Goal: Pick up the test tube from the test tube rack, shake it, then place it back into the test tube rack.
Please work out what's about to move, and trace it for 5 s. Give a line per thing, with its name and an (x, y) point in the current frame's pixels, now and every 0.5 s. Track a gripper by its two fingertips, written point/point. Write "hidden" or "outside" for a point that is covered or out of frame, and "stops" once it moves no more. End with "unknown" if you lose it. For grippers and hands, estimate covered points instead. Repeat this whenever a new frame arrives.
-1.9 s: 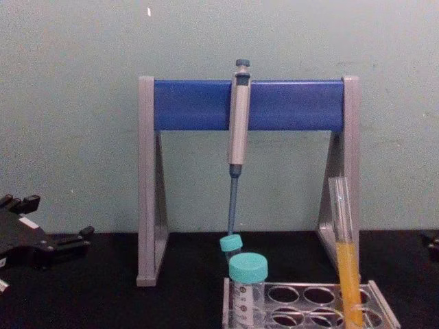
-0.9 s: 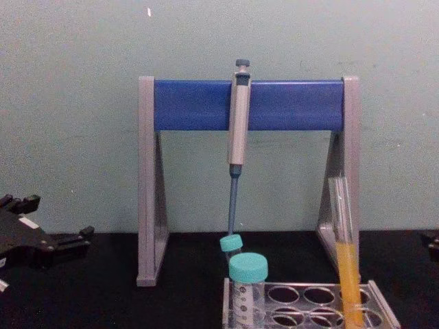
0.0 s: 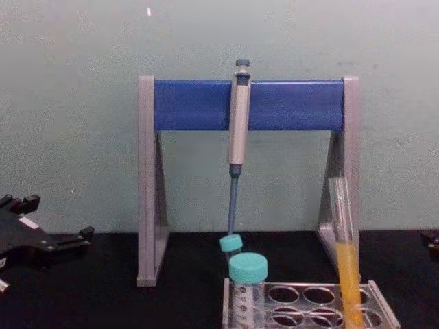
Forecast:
robot's right gripper: (426, 239)/outside (426, 239)/outside (424, 242)/outside (413, 257)/outside (387, 269)/(435, 242) (352, 278)/(397, 252) (327, 259)/(372, 239) (317, 252)/(361, 235) (313, 252)/(357, 235) (312, 253)/(356, 236) (319, 250)/(348, 238)

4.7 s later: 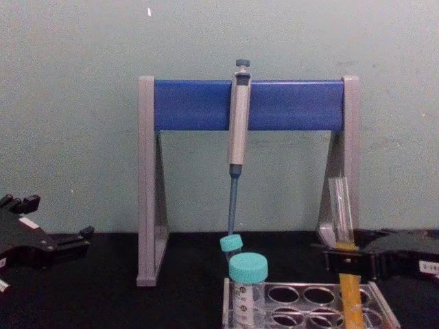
glass test tube with orange liquid: (347, 262) (349, 261) (351, 261) (352, 257) (358, 244) (367, 211) (354, 176) (334, 162) (333, 161) (366, 173) (331, 177)
robot's right gripper: (313, 252)/(354, 237) (324, 248)/(344, 240) (330, 246)/(341, 242) (330, 241)/(341, 237) (337, 228)/(348, 224) (347, 195)/(358, 191) (339, 155)/(350, 151) (302, 145)/(313, 142) (314, 142)/(325, 138) (353, 159)/(364, 155) (301, 155)/(312, 151)

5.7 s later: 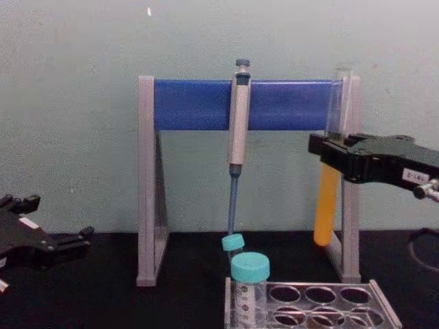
glass test tube with orange liquid: (333, 157) (353, 173) (333, 182) (325, 169) (335, 161) (355, 160) (358, 180) (339, 165) (326, 153) stops
robot's right gripper: (316, 142)/(327, 139) (360, 154)/(371, 150) (310, 168)/(322, 164) (294, 145)/(306, 141) (318, 146)/(330, 143) (337, 145)/(350, 142) (335, 164)/(347, 159) (287, 152)/(298, 149) (309, 138)/(320, 135) stops

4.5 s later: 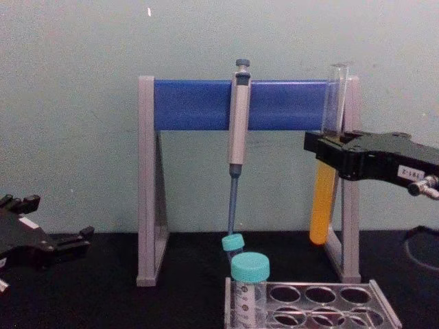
glass test tube with orange liquid: (328, 154) (327, 155) (327, 155) (344, 160) (363, 173) (369, 193) (365, 203) (363, 215) (363, 230) (364, 243) (362, 253)
robot's right gripper: (311, 139)/(323, 136) (310, 140)/(322, 137) (309, 140)/(320, 137) (323, 138)/(335, 135) (345, 162)/(356, 158) (348, 178)/(360, 173) (343, 186)/(355, 182) (342, 196)/(354, 191) (341, 212)/(352, 208) (342, 225)/(354, 220) (340, 237)/(352, 233)

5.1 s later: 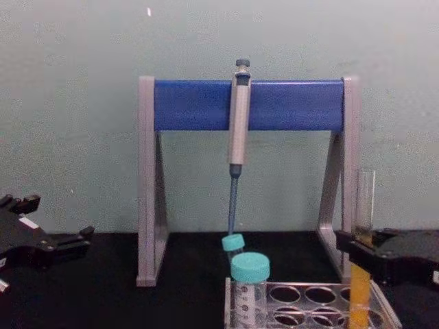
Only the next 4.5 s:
glass test tube with orange liquid: (361, 255) (360, 260) (360, 261) (353, 261) stops
robot's right gripper: (340, 238)/(352, 234) (339, 245)/(350, 241) (338, 246)/(350, 242) (332, 247)/(353, 239) (321, 252)/(364, 235) (326, 255)/(374, 236) (375, 253)/(427, 235) (412, 280)/outside (398, 316)/outside (396, 321)/outside

